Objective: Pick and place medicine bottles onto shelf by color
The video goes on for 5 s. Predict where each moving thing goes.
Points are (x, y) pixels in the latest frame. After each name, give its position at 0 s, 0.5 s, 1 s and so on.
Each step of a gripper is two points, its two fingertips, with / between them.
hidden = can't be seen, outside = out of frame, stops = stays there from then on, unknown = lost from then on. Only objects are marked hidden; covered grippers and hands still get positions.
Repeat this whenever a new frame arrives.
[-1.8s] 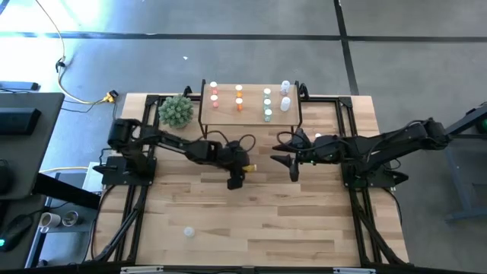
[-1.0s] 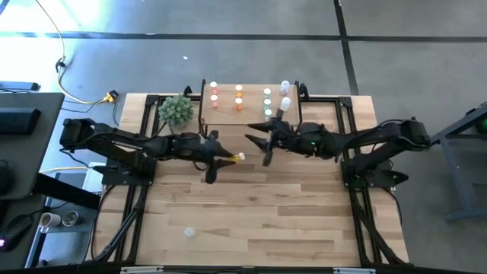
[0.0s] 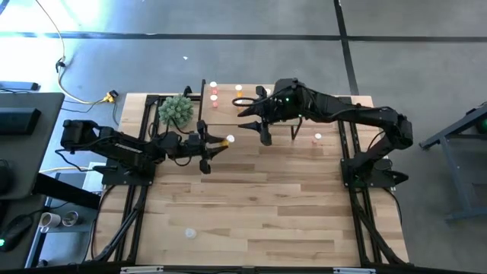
orange bottle with white cap: (227, 141) (226, 143) (227, 147) (227, 150) (226, 150) (226, 151) (226, 151) (226, 151) (226, 150) (227, 149) (231, 138)
robot's left gripper: (228, 141)/(229, 146) (228, 142)/(228, 148) (228, 147)/(228, 153) (228, 150)/(228, 155) (228, 151)/(228, 157) (228, 150)/(228, 155) (228, 150)/(228, 156) (228, 150)/(228, 156) (228, 150)/(228, 156) (228, 146)/(228, 154) (228, 141)/(229, 152)
robot's right gripper: (239, 126)/(238, 117) (235, 130)/(234, 120) (229, 139)/(228, 128) (229, 149)/(228, 137) (227, 152)/(226, 141) (230, 155)/(228, 144) (227, 155)/(226, 144) (227, 154)/(226, 145) (226, 154)/(226, 146) (227, 153)/(226, 145) (228, 143)/(228, 135)

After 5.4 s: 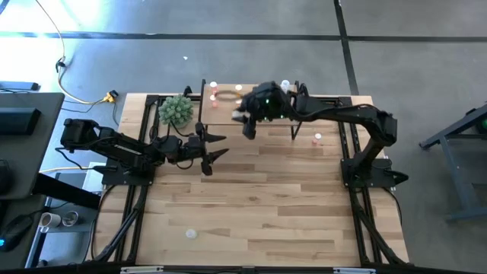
robot's left gripper: (227, 138)/(229, 149) (226, 137)/(229, 148) (226, 137)/(229, 148) (226, 137)/(229, 148) (226, 137)/(229, 148) (226, 137)/(229, 148) (226, 137)/(229, 148) (226, 137)/(229, 148) (223, 145)/(225, 156) (215, 168)/(214, 179) (207, 190)/(204, 201)
robot's right gripper: (232, 120)/(234, 113) (237, 111)/(239, 105) (234, 116)/(237, 111) (234, 116)/(237, 111) (234, 117)/(237, 112) (235, 115)/(238, 110) (234, 115)/(238, 108) (234, 114)/(238, 107) (241, 130)/(243, 121) (247, 164)/(247, 155) (256, 177)/(256, 167)

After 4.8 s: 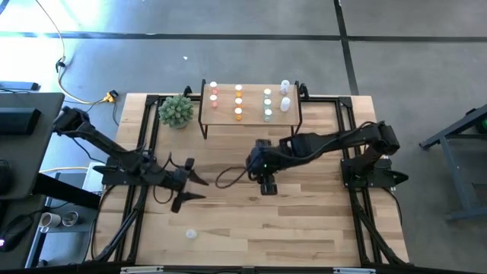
robot's right gripper: (253, 178)/(252, 168) (265, 174)/(266, 164) (287, 164)/(290, 155) (308, 152)/(313, 145) (318, 127)/(326, 126) (318, 125)/(326, 124) (320, 124)/(328, 125) (317, 130)/(325, 131) (316, 135)/(324, 135) stops

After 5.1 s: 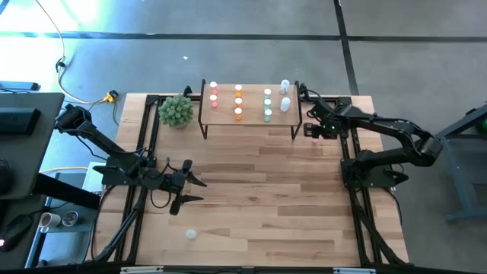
pink bottle with white cap: (317, 139) (317, 139) (318, 135) (320, 132) hidden hidden (247, 170) (243, 174) (238, 180) (232, 186) (232, 186)
robot's left gripper: (207, 187)/(204, 199) (207, 187)/(204, 199) (207, 186)/(204, 198) (208, 183)/(206, 195) (208, 183)/(206, 195) (209, 178)/(208, 191) (213, 175)/(211, 188) (214, 175)/(212, 186) (219, 179)/(217, 190) (227, 182)/(225, 193) (232, 187)/(229, 198)
robot's right gripper: (314, 136)/(322, 137) (315, 137)/(321, 137) (317, 136)/(321, 136) (323, 127)/(328, 127) (314, 120)/(319, 120) (288, 141)/(291, 139) (257, 166)/(260, 162) (240, 179)/(241, 176) (233, 187)/(234, 183) stops

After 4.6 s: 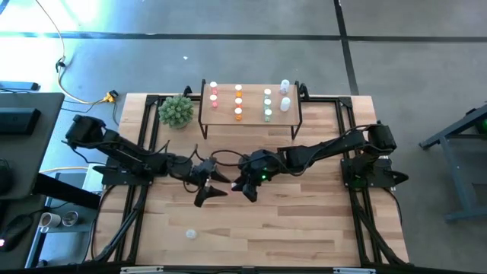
pink bottle with white cap: (232, 186) (232, 186) (232, 186) (231, 186) (231, 186) (230, 186) (226, 176) (214, 156) (205, 141) (203, 133) (202, 128)
robot's left gripper: (229, 183)/(227, 194) (232, 187)/(229, 198) (232, 189)/(230, 196) (231, 190)/(230, 195) (231, 192)/(229, 196) (231, 191)/(230, 195) (230, 180)/(229, 185) (219, 155)/(220, 160) (207, 140)/(209, 144) (204, 130)/(207, 134) (206, 128)/(208, 132)
robot's right gripper: (233, 190)/(233, 186) (233, 190)/(234, 186) (233, 190)/(234, 186) (233, 190)/(234, 186) (232, 187)/(233, 184) (230, 185)/(232, 178) (224, 170)/(225, 161) (217, 154)/(217, 142) (212, 127)/(213, 115) (212, 109)/(214, 96) (213, 109)/(214, 97)

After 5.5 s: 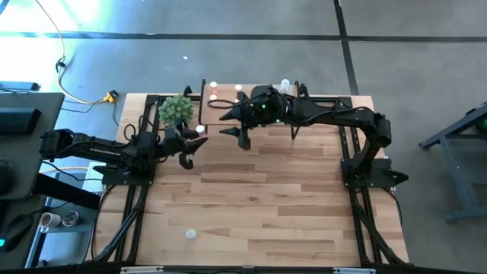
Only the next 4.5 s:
pink bottle with white cap: (201, 132) (198, 137) (205, 137) (211, 138) (212, 138) (214, 139) (217, 144) (221, 154) (225, 165) (223, 169)
robot's left gripper: (208, 133)/(209, 138) (205, 137)/(205, 142) (210, 138)/(210, 144) (219, 137)/(219, 143) (219, 137)/(219, 143) (222, 139)/(223, 146) (223, 143)/(224, 155) (216, 149)/(217, 160) (212, 157)/(210, 169) (219, 165)/(216, 176)
robot's right gripper: (220, 130)/(220, 119) (210, 141)/(211, 130) (209, 145)/(209, 133) (209, 145)/(209, 134) (209, 142)/(209, 137) (211, 141)/(212, 136) (219, 146)/(219, 142) (231, 154)/(232, 150) (227, 169)/(228, 165) (223, 175)/(224, 171)

